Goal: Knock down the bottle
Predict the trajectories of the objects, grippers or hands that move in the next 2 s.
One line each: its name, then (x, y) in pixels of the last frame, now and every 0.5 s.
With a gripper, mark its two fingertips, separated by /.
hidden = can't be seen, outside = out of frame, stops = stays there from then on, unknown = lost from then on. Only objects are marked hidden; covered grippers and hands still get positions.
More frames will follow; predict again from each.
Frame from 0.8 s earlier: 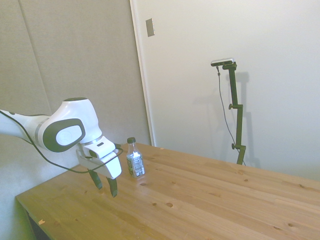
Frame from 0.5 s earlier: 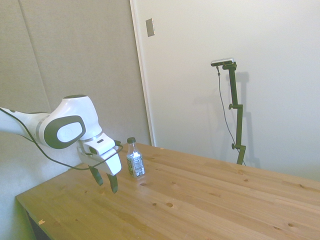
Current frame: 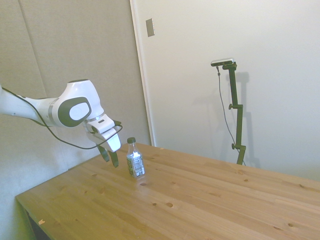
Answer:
clear plastic bottle with green cap: (135, 160) (135, 160) (135, 160) (138, 158) (144, 157)
gripper: (118, 166)/(109, 160) (123, 154)/(119, 151) (125, 149)/(125, 148) (132, 144)/(132, 144) (146, 142)/(146, 142)

